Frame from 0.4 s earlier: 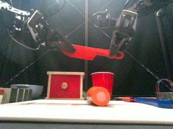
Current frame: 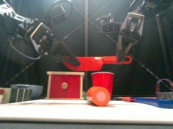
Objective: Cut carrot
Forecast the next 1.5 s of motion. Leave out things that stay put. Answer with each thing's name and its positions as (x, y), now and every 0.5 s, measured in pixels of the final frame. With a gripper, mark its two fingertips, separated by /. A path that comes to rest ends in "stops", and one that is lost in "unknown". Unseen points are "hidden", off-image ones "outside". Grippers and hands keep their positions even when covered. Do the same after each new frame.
red plastic knife: (94, 62) (99, 73) (100, 79) (100, 82)
left gripper: (79, 65)/(78, 64) (84, 79)/(81, 77) (83, 85)/(81, 83) (82, 88)/(81, 86)
right gripper: (120, 62)/(119, 61) (132, 67)/(129, 66) (132, 76)/(130, 74) (133, 81)/(131, 79)

